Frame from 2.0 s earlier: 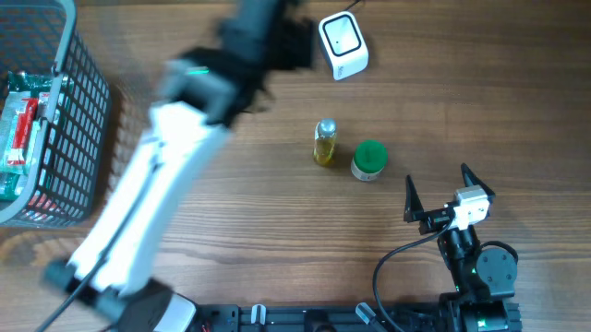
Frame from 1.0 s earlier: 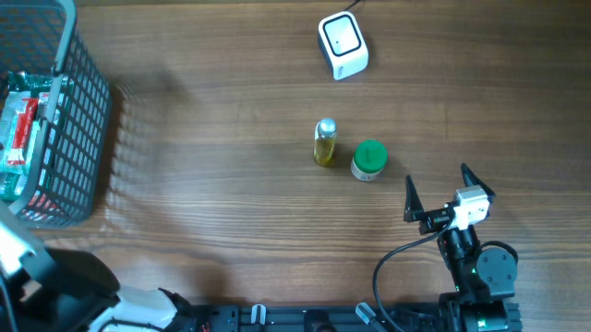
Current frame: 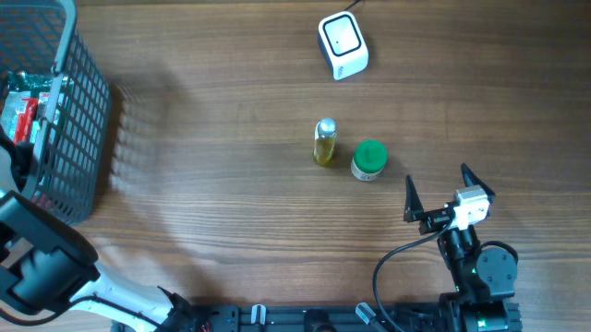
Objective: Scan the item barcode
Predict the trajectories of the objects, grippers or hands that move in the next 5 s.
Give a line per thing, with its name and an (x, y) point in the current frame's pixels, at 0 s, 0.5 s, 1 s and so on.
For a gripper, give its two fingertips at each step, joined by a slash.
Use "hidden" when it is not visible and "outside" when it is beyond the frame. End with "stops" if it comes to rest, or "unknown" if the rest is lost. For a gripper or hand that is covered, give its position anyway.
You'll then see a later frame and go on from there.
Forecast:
small red tissue pack: (41, 201) (41, 201) (42, 202) (42, 202) (42, 203) (44, 204) (46, 206) (46, 208) hidden hidden (55, 181)
robot's left gripper: (23, 210)/(44, 169) (40, 199)/(54, 168) (42, 197)/(55, 167) (40, 200)/(56, 163) (38, 202)/(56, 160) (29, 193)/(47, 150) (28, 201)/(47, 158) (37, 218)/(53, 178) (44, 197)/(52, 163) (53, 187)/(61, 151) (45, 187)/(54, 149)

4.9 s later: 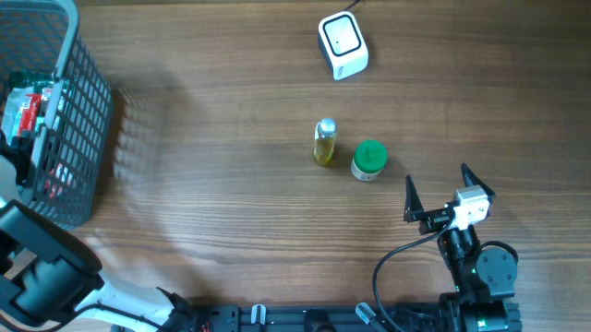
small red tissue pack: (55, 181) (55, 181) (55, 180) hidden hidden hidden (66, 94) (135, 108) (190, 131) (244, 155) (266, 164)
robot's left gripper: (47, 185)/(56, 148) (37, 197)/(53, 158) (37, 195)/(55, 164) (47, 203)/(67, 173) (50, 195)/(61, 179) outside/(3, 144) outside/(13, 82) (188, 98)/(208, 92) (255, 151)/(276, 152) (244, 153)/(285, 158) (260, 141)/(261, 141)

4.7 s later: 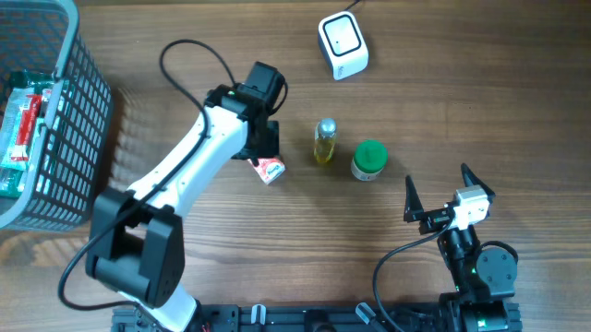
small red tissue pack: (266, 164) (266, 164) (266, 164) (266, 164) (266, 164) (270, 169) (273, 172) (273, 172) (288, 168) (294, 167) (294, 167)
robot's left gripper: (249, 149)/(263, 149) (251, 146)/(252, 146) (255, 147)/(256, 147) (267, 147)/(267, 147) (240, 130)/(240, 130) (260, 153)/(260, 153) (252, 147)/(253, 146) (239, 170)/(240, 169) (271, 166)/(272, 166) (213, 87)/(228, 86) outside

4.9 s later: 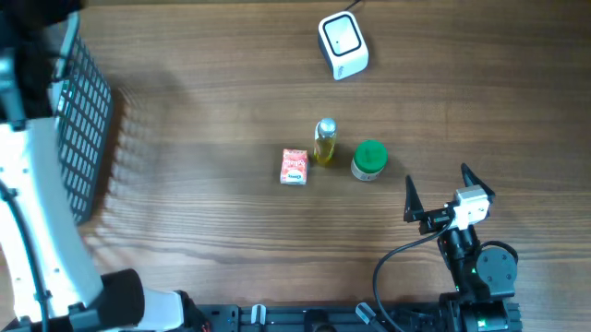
green 3M gloves package: hidden hidden (30, 134) (30, 134) (30, 134) (29, 134) (29, 135) (9, 113) hidden (140, 81) (219, 110)
red stick sachet: hidden hidden (26, 127) (26, 128) (27, 129) hidden hidden hidden hidden (83, 39) hidden
pale teal packet: hidden hidden (21, 136) hidden hidden hidden hidden hidden hidden (121, 58) hidden
robot's left gripper: outside outside/(3, 69) outside/(39, 109) (16, 132)/(61, 134) (17, 147)/(61, 147) (32, 144)/(46, 144) (35, 142)/(41, 141) outside outside (142, 79)/(148, 77) (223, 113)/(229, 112)

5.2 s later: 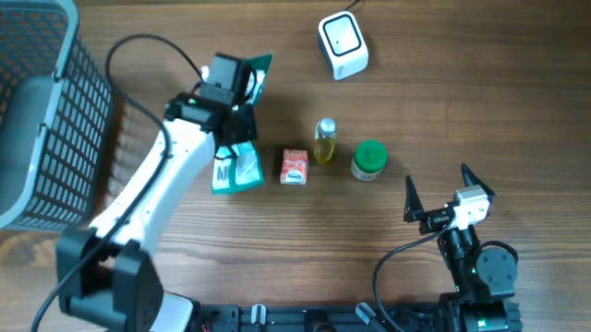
green 3M gloves package: (238, 125) (238, 132) (237, 139) (236, 147) stops
red stick sachet: hidden hidden hidden (261, 136) (261, 136) (265, 137) (275, 141) stops
robot's left gripper: (231, 128)/(236, 127) (234, 149)/(249, 147) (228, 149)/(262, 147) (207, 123)/(252, 117) (117, 133)/(159, 110) (111, 137)/(153, 112) stops
robot's right gripper: (409, 177)/(460, 165) (409, 177)/(460, 165) (409, 177)/(460, 165) (409, 177)/(460, 165) (409, 177)/(460, 165) (409, 177)/(460, 165) (406, 179)/(457, 164) (406, 179)/(457, 162) (405, 148)/(454, 135) (378, 151)/(418, 155) (350, 156)/(393, 157)

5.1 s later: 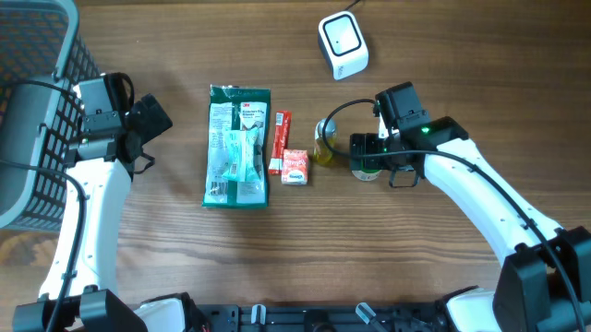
jar with green lid: (368, 160) (371, 160) (374, 162) (376, 162) (376, 162) (376, 162) (377, 164) (367, 173) (355, 183) (348, 184) (364, 145)
robot's right gripper: (352, 156)/(395, 156) (358, 155)/(390, 159) (359, 155)/(402, 159) (358, 154)/(399, 158) (359, 160)/(396, 164) (359, 161)/(396, 164) (363, 163)/(391, 167) (374, 167)/(401, 176) (339, 182)/(361, 200) (334, 179)/(354, 201) (335, 178)/(356, 199)

